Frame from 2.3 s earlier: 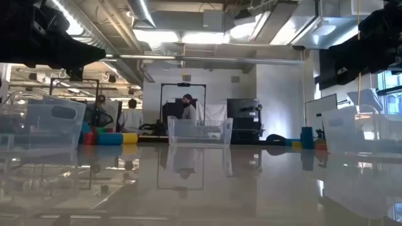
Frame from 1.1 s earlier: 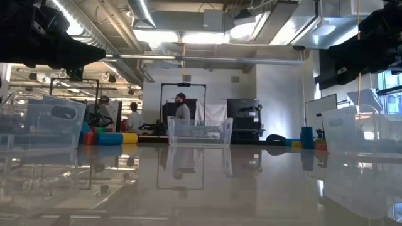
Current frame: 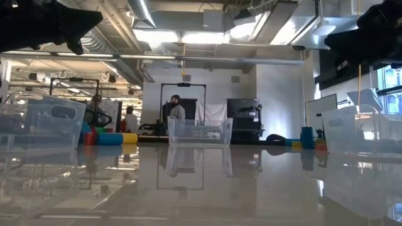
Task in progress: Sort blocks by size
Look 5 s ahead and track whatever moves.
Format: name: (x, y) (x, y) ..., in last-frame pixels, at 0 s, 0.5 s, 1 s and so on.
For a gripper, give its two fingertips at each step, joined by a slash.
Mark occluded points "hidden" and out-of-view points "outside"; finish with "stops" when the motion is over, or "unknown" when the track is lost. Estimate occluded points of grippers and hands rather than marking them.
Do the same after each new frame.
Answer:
green block: hidden hidden hidden hidden hidden hidden (398, 94) (399, 94) (393, 64) (386, 59) (381, 94)
robot's left gripper: (101, 15)/(101, 14) outside (100, 4)/(100, 4) (130, 11)/(130, 11) (148, 3)/(148, 3) stops
robot's right gripper: (328, 39)/(326, 42) (315, 18)/(314, 21) (322, 30)/(320, 33) outside outside outside outside outside outside (364, 48)/(359, 51) (364, 105)/(366, 104)

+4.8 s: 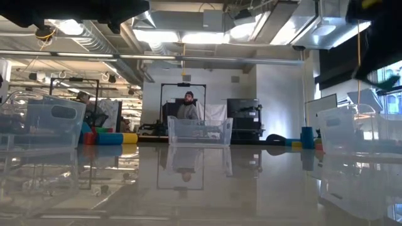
green block: (379, 78) (384, 117) (385, 138) (386, 147) stops
yellow block: hidden hidden hidden hidden hidden hidden hidden hidden (398, 72) (375, 78) (381, 109)
robot's right gripper: (359, 82)/(359, 82) (366, 120)/(370, 118) (380, 109)/(382, 109) outside outside outside outside outside outside (367, 72)/(367, 72) (386, 120)/(386, 119)

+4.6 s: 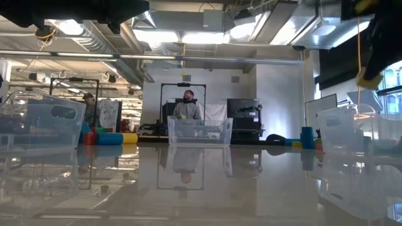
yellow block: (369, 79) (384, 117) (386, 129) (385, 135) stops
robot's right gripper: (369, 82)/(369, 81) (385, 123)/(385, 121) (388, 109)/(388, 105) outside outside outside outside outside outside outside (359, 103)/(360, 102)

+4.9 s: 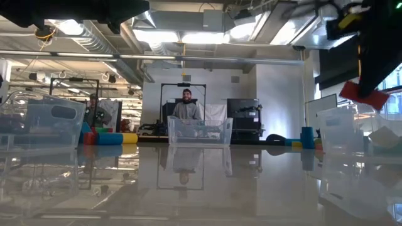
red block: (364, 95) (355, 124) (349, 145) stops
robot's right gripper: (361, 98)/(362, 97) (360, 115)/(362, 113) (391, 100)/(391, 98) outside outside outside outside outside outside outside outside

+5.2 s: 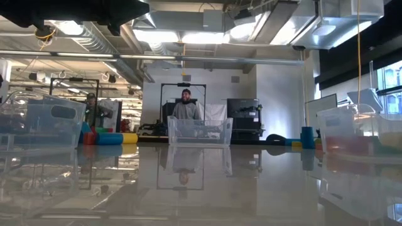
yellow cylinder block: hidden hidden hidden hidden hidden (384, 101) (395, 129) (396, 132) stops
robot's right gripper: outside outside outside outside outside (384, 95)/(386, 94) (391, 101)/(395, 95) (339, 83)/(348, 76) (306, 93)/(316, 88) (290, 107)/(301, 105) (292, 128)/(304, 126)

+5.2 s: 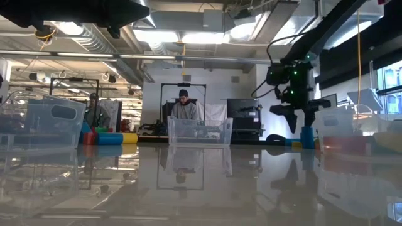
blue block: (307, 139) (307, 139) (307, 139) (313, 132) (324, 114) (336, 96) (346, 96) (356, 108) (362, 127) (372, 146) (372, 146)
robot's right gripper: (293, 132)/(306, 130) (298, 139)/(307, 137) (301, 138)/(304, 138) (307, 130)/(309, 129) (306, 101)/(308, 101) (318, 91)/(320, 91) (335, 86)/(337, 86) (345, 108)/(347, 107) (338, 105)/(344, 102) (313, 96)/(323, 91) (316, 109)/(326, 105)

